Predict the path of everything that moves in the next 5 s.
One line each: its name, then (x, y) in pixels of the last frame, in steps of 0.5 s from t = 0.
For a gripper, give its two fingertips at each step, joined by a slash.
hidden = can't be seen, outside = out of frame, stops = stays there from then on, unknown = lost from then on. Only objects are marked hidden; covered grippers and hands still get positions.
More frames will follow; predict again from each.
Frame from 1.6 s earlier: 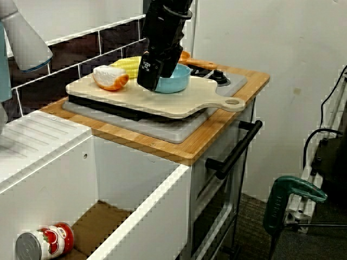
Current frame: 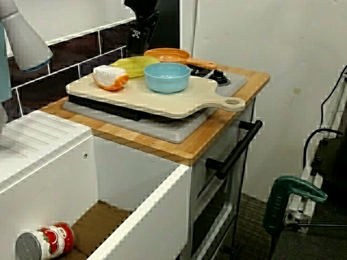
black robot gripper: (133, 55)/(144, 47) (135, 52)/(146, 44) (137, 50)/(148, 42) (135, 50)/(146, 42) (131, 52)/(143, 44) (132, 55)/(142, 47) (134, 57)/(141, 49) (136, 65)/(141, 55) (137, 72)/(141, 61) (137, 78)/(140, 66) (136, 81)/(138, 69)

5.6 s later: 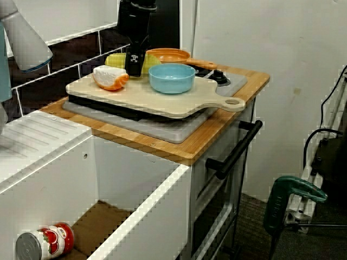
yellow toy corn cob: (133, 63) (139, 51) (145, 39) (156, 35) (171, 37) (173, 44) (174, 49) (172, 51) (170, 52) (171, 53) (175, 53)
black robot gripper: (133, 76)/(137, 68) (137, 64)/(142, 56) (141, 51)/(148, 45) (151, 47)/(159, 42) (165, 49)/(175, 43) (167, 56)/(177, 49) (167, 59)/(178, 52) (165, 58)/(178, 50) (162, 57)/(178, 48) (158, 53)/(175, 44) (153, 47)/(171, 38)

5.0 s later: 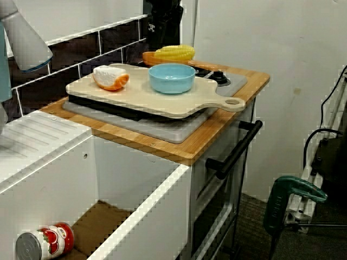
black robot gripper: (153, 47)/(171, 38) (140, 48)/(161, 40) (129, 51)/(151, 42) (119, 54)/(142, 45) (106, 60)/(130, 53) (103, 71)/(126, 62) (100, 77)/(122, 67) (99, 77)/(120, 66) stops

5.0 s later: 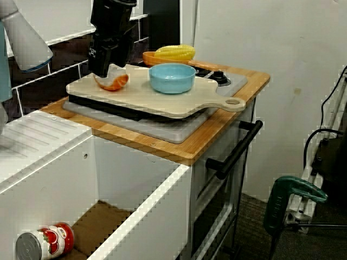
white and orange toy sushi: (111, 77) (111, 78) (111, 78) (111, 78) (117, 68) (126, 55) (134, 41) (151, 46) (167, 51) (173, 57) (171, 65)
black robot gripper: (99, 76)/(119, 66) (102, 80)/(121, 69) (104, 83)/(122, 73) (107, 87)/(123, 76) (114, 77)/(130, 67) (122, 64)/(139, 54) (130, 50)/(147, 42) (145, 55)/(164, 46) (160, 59)/(180, 51) (164, 63)/(185, 55) (161, 66)/(183, 58)

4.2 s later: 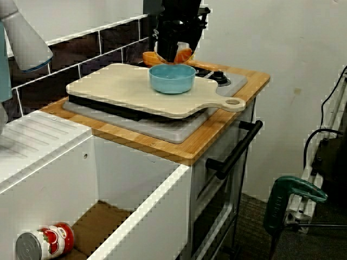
white and orange toy sushi: (173, 53) (172, 60) (171, 68) (170, 74) stops
black robot gripper: (166, 61)/(187, 53) (163, 64)/(184, 56) (159, 67)/(182, 59) (156, 70)/(180, 62) (157, 71)/(182, 63) (158, 71)/(183, 63) (159, 72)/(185, 64) (160, 72)/(186, 65) (163, 76)/(191, 69) (167, 81)/(196, 74) (169, 83)/(198, 77)

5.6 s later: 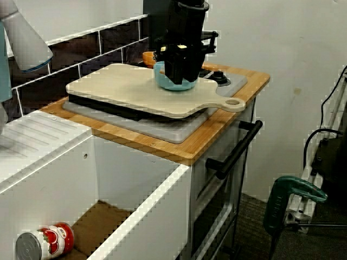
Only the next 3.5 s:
black robot gripper: (176, 83)/(189, 81) (170, 82)/(184, 79) (163, 81)/(178, 77) (163, 82)/(181, 78) (167, 85)/(189, 80) (170, 88)/(196, 82) (174, 89)/(200, 83) (178, 90)/(202, 85)

